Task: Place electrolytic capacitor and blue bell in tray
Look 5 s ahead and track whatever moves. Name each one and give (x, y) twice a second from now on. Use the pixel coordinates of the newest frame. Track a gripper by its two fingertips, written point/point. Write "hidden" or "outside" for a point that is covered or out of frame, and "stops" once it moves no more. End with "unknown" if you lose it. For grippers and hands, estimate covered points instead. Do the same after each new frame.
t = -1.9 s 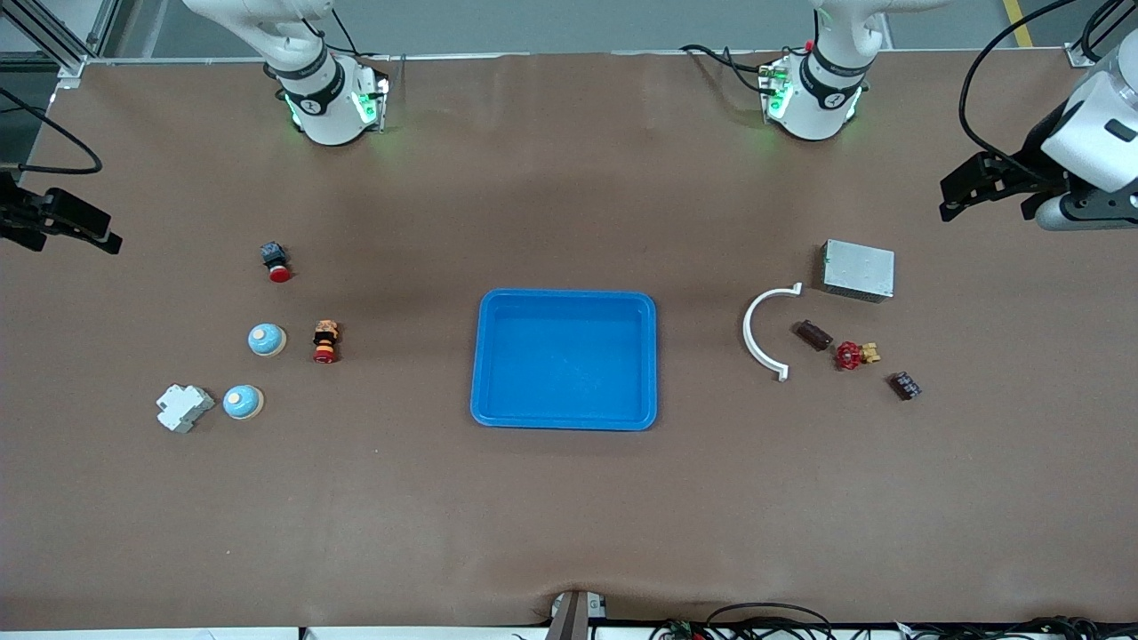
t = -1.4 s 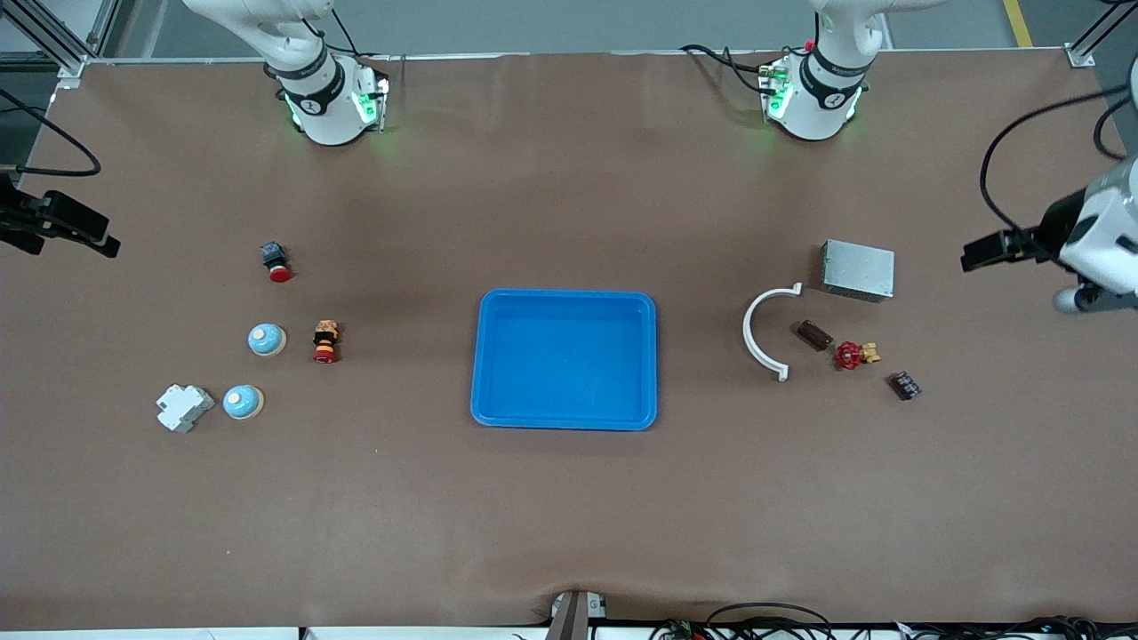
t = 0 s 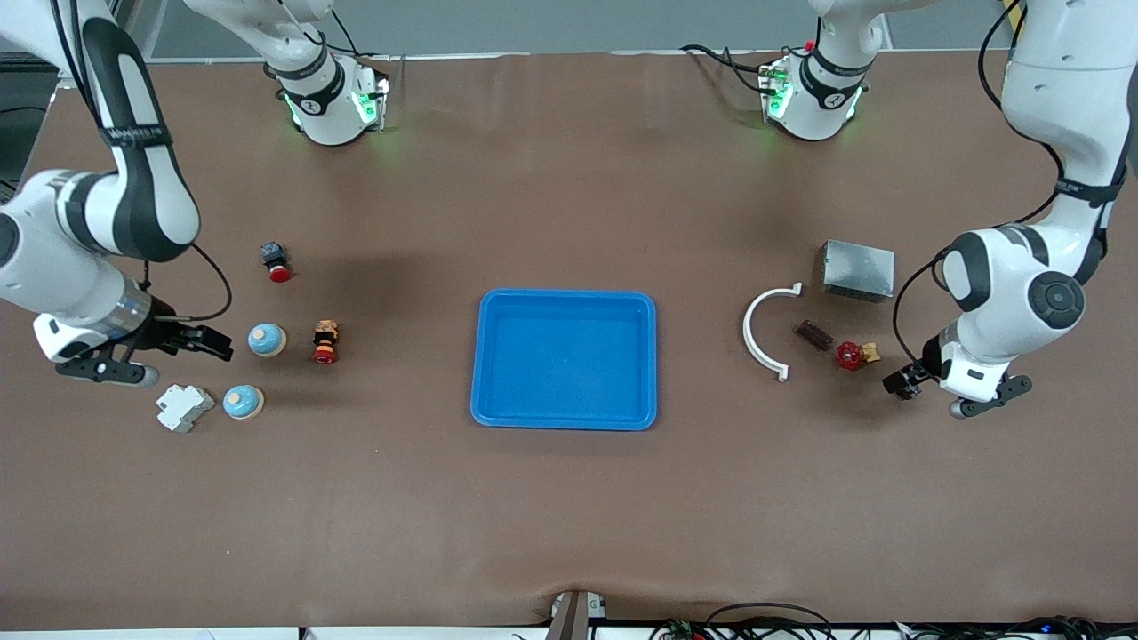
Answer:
blue bell: (244, 402) (244, 402) (244, 402) (244, 402) (244, 402) (245, 402) (250, 401) (272, 395) (336, 383) (424, 363) (490, 341)
black electrolytic capacitor: (905, 386) (905, 386) (902, 386) (845, 375) (766, 360) (686, 346) (623, 336) (619, 344) (618, 339) (619, 329) (619, 329)
robot's left gripper: (890, 388)/(927, 371) (889, 392)/(908, 383) (892, 389)/(906, 382) (837, 379)/(850, 370) (751, 366)/(763, 354) (657, 334)/(666, 321) (617, 338)/(625, 324) (608, 345)/(621, 320) (662, 366)/(681, 322) (781, 373)/(806, 330) (836, 362)/(866, 322)
robot's right gripper: (178, 351)/(228, 357) (194, 383)/(241, 389) (206, 397)/(251, 403) (203, 397)/(247, 404) (215, 400)/(259, 406) (221, 400)/(264, 406) (229, 402)/(259, 406) (233, 400)/(264, 405) (313, 380)/(345, 391) (415, 353)/(444, 369) (473, 326)/(501, 344)

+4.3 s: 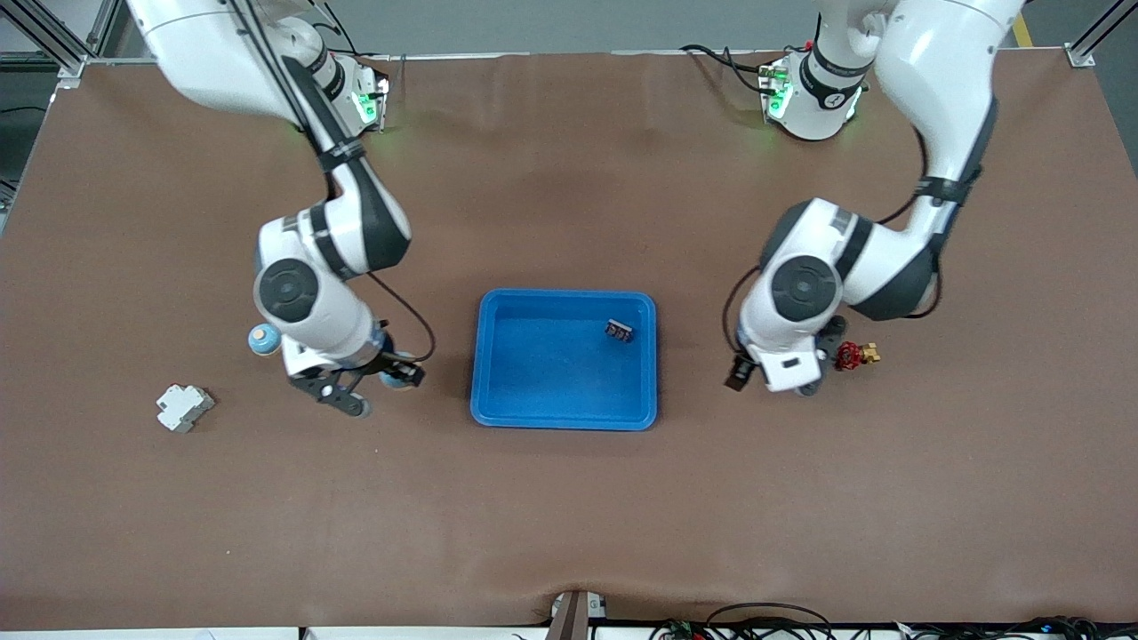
blue bell: (398, 372) (464, 349) (524, 330) (542, 326) stops
dark brown electrolytic capacitor: hidden hidden (814, 334) (814, 334) (814, 334) (814, 334) (812, 341) (784, 346) (750, 349) (718, 352) (686, 354)
robot's left gripper: (733, 374)/(754, 329) (826, 363)/(854, 322) (838, 361)/(866, 324) (825, 357)/(852, 321) (812, 347)/(835, 315) (811, 341)/(820, 330) (812, 351)/(821, 340) (783, 353)/(793, 341) (731, 355)/(740, 343) (713, 360)/(721, 346) (683, 360)/(689, 346)
robot's right gripper: (380, 365)/(410, 380) (452, 336)/(480, 353) (510, 315)/(536, 334) (531, 312)/(556, 331) (525, 316)/(549, 334) (518, 316)/(542, 334) (521, 319)/(543, 338) (517, 313)/(549, 341) (424, 325)/(471, 346) (279, 353)/(331, 364) (212, 366)/(261, 371)

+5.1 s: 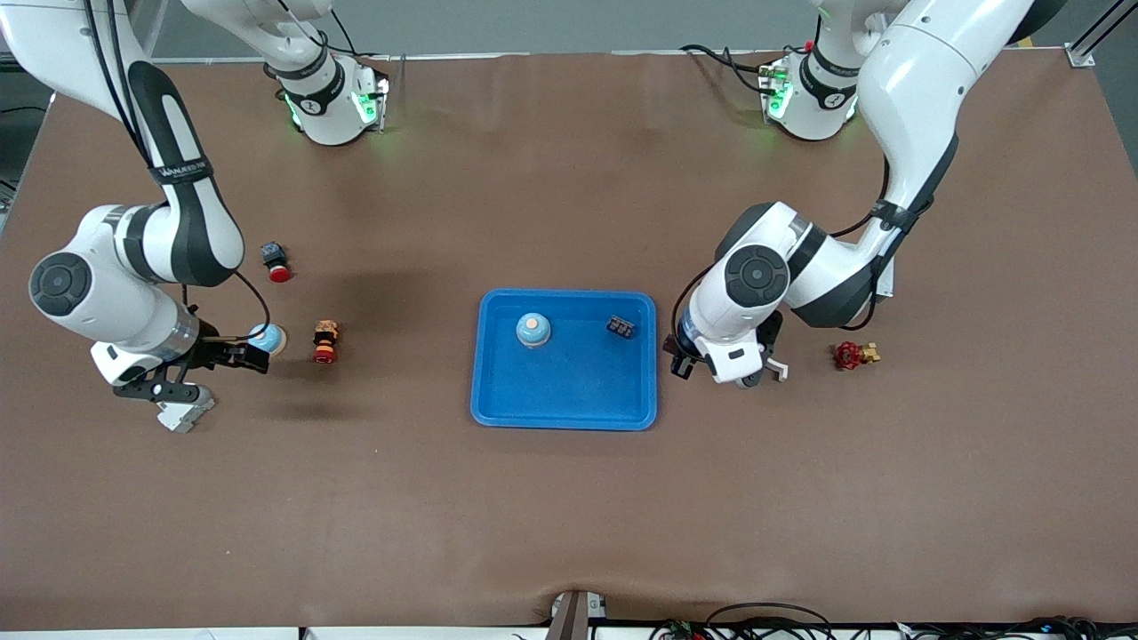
blue bell: (267, 340) (267, 340) (267, 340) (267, 340) (267, 340) (267, 340) (269, 338) (265, 330) (318, 325) (397, 342) (477, 360)
dark brown electrolytic capacitor: (681, 354) (658, 359) (633, 363) (621, 372) stops
robot's left gripper: (679, 360)/(686, 345) (657, 365)/(662, 350) (631, 369)/(635, 354) (619, 379)/(622, 365) (625, 407)/(637, 365) (705, 409)/(743, 370) (860, 389)/(925, 370) (927, 322)/(1005, 313) (979, 239)/(1058, 234) (958, 230)/(1037, 227) (959, 228)/(1038, 224)
robot's right gripper: (214, 365)/(263, 368) (220, 357)/(266, 360) (229, 347)/(273, 350) (232, 341)/(276, 345) (238, 339)/(281, 343) (240, 339)/(283, 343) (250, 342)/(279, 344) (247, 330)/(277, 333) (298, 325)/(328, 332) (406, 323)/(435, 337) (481, 345)/(505, 364)

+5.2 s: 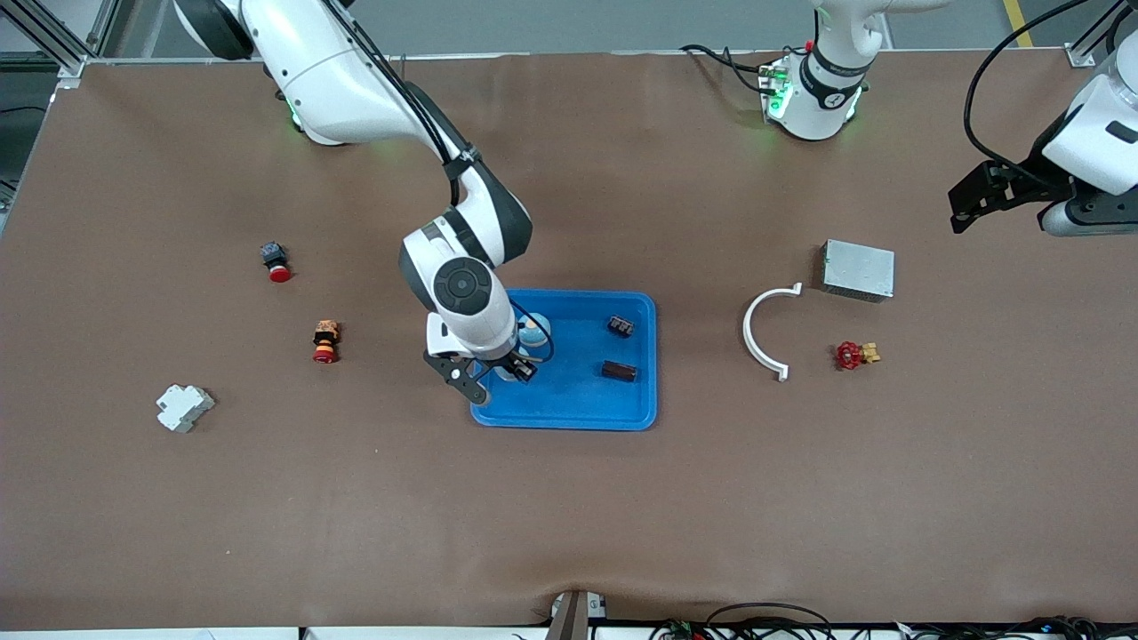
robot's left gripper: (957, 228)/(1036, 225) (960, 226)/(1040, 224) (973, 222)/(1053, 220) (981, 221)/(1061, 218) (972, 220)/(1051, 218) (967, 220)/(1045, 219) (964, 223)/(1042, 222) (953, 224)/(1030, 225) (945, 223)/(1022, 223) stops
robot's right gripper: (497, 355)/(520, 374) (511, 363)/(533, 383) (515, 367)/(537, 387) (513, 369)/(535, 389) (510, 368)/(544, 398) (500, 365)/(536, 395) (367, 396)/(416, 417) (198, 406)/(257, 410) (95, 360)/(161, 360) (56, 310)/(125, 310) (50, 275)/(118, 276)

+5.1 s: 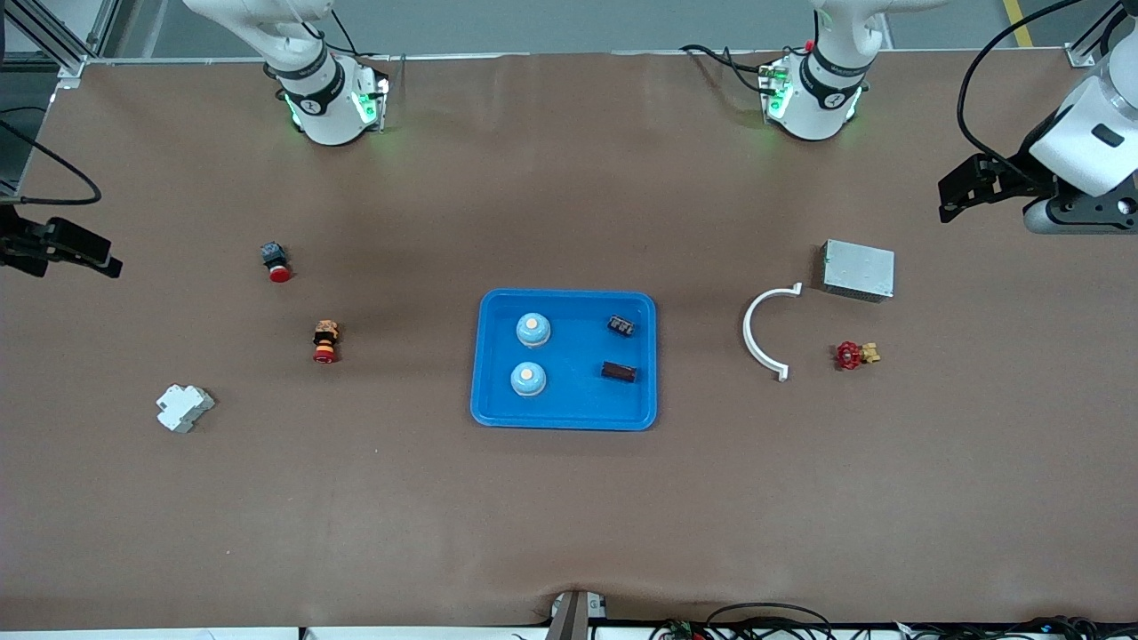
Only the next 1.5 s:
robot's right gripper: (50, 270)/(118, 271) (45, 248)/(114, 248) (44, 241)/(112, 242) (42, 234)/(111, 235)

